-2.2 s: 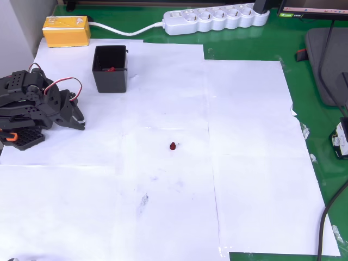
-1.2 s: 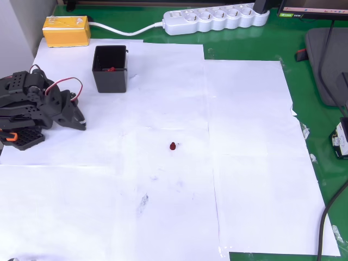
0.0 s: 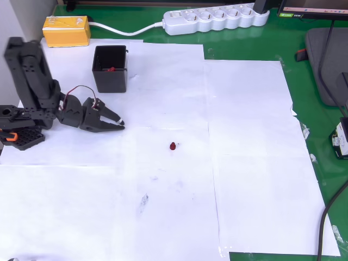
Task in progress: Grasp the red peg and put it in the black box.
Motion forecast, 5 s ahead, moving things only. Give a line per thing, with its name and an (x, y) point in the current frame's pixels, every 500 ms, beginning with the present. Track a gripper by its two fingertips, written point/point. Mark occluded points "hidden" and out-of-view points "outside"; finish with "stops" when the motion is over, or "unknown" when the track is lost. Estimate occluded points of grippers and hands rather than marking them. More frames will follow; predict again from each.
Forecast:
black robot gripper: (125, 128)/(124, 124) (125, 140)/(125, 136) (135, 145)/(135, 141) (146, 146)/(146, 140) (151, 148)/(153, 137) (156, 151)/(160, 136) (163, 153)/(166, 136) (167, 153)/(171, 135) (172, 153)/(174, 135) (174, 153)/(177, 134) (174, 153)/(176, 140)

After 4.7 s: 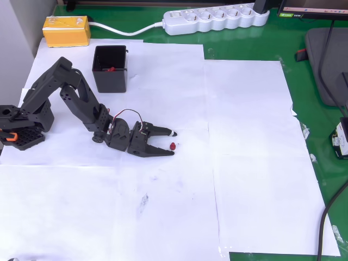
red peg: (173, 146) (173, 147) (172, 148) (173, 141) (158, 115) (133, 76) (125, 68) (121, 68) (119, 67) hidden hidden
black robot gripper: (174, 153)/(177, 134) (174, 153)/(176, 144) (174, 153)/(175, 146) (174, 147)/(175, 138) (158, 120)/(159, 112) (130, 80)/(133, 73) (118, 68)/(121, 59) (109, 62)/(112, 52) (105, 66)/(108, 56) (107, 83)/(109, 75) (109, 101)/(110, 95)

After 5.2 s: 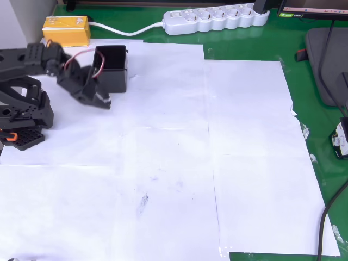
black robot gripper: (110, 108)/(110, 103) (101, 116)/(101, 111) (92, 124)/(92, 119) (84, 130)/(85, 126) stops

